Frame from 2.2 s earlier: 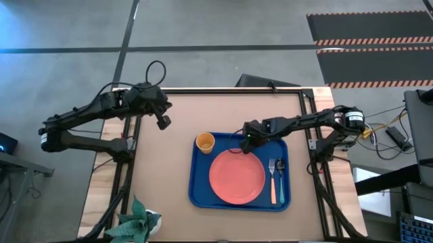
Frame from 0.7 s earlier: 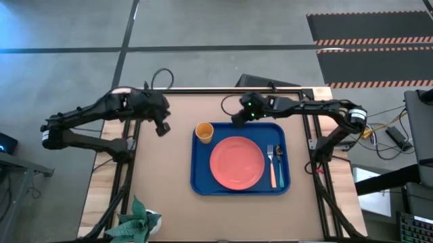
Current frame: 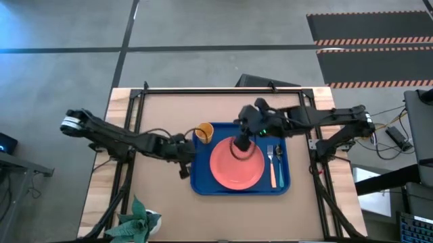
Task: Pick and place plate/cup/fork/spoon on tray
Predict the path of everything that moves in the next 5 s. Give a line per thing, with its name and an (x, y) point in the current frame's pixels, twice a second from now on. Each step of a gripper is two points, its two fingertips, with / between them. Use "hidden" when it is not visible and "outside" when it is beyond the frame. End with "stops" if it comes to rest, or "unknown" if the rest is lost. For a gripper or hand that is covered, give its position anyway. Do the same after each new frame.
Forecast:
blue tray: (240, 159) (240, 159) (236, 159) (226, 159) stops
pink plate: (237, 163) (237, 163) (233, 163) (224, 164) stops
orange cup: (204, 133) (204, 133) (201, 132) (192, 132) stops
pink-handled fork: (272, 166) (272, 166) (268, 166) (259, 168) stops
teal-handled spoon: (280, 165) (280, 165) (277, 166) (268, 167) stops
robot's left gripper: (194, 157)/(194, 157) (201, 164)/(201, 164) (194, 161)/(194, 161) (185, 163)/(185, 163) (190, 163)/(190, 163) (187, 152)/(187, 152) (182, 149)/(182, 149) (182, 149)/(182, 149) (182, 149)/(182, 149) (182, 149)/(182, 149) (180, 145)/(180, 145)
robot's right gripper: (235, 120)/(235, 120) (239, 129)/(239, 128) (239, 129)/(239, 129) (239, 128)/(239, 128) (256, 129)/(256, 129) (255, 142)/(256, 142) (252, 136)/(253, 136) (255, 131)/(255, 131) (257, 133)/(257, 133) (258, 128)/(258, 128) (241, 116)/(241, 116)

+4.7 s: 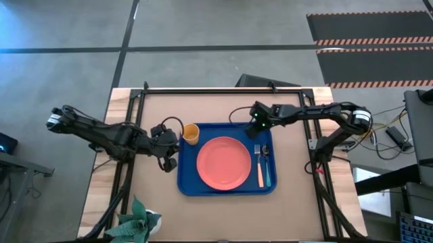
robot's left gripper: (182, 149)/(182, 149) (177, 145)/(177, 145) (172, 141)/(172, 141) (165, 147)/(165, 147) (165, 154)/(165, 154) (163, 162)/(163, 162) (162, 158)/(162, 158) (167, 144)/(167, 144) (173, 148)/(173, 148) (175, 142)/(175, 142) (175, 142)/(175, 142)
robot's right gripper: (254, 126)/(254, 126) (234, 113)/(234, 113) (268, 133)/(268, 133) (290, 146)/(290, 146) (287, 153)/(286, 152) (285, 158)/(284, 157) (284, 155)/(284, 155) (279, 138)/(279, 137) (275, 143)/(275, 143) (273, 137)/(273, 137) (272, 147)/(272, 147)

